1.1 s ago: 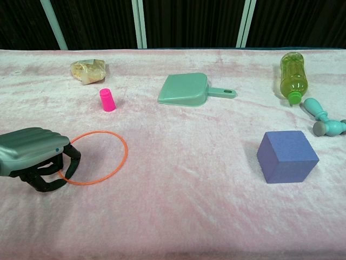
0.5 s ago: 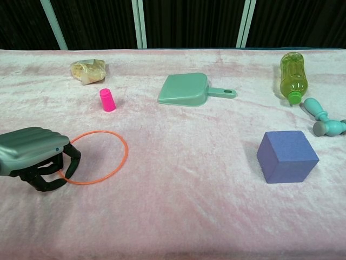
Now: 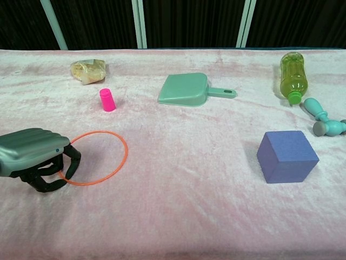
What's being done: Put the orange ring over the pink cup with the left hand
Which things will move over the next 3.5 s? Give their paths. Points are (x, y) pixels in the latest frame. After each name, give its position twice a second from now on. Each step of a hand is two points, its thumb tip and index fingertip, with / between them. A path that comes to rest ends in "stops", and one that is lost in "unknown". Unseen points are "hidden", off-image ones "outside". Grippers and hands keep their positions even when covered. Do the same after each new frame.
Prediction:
orange ring: (92, 158) (95, 139) (95, 105) (96, 76) (105, 91) (109, 107) stops
left robot hand: (66, 181)/(68, 178) (69, 161)/(70, 157) (72, 125)/(73, 121) (77, 95)/(77, 91) (89, 107)/(90, 103) (87, 118)/(93, 108) (50, 94)/(58, 79) outside

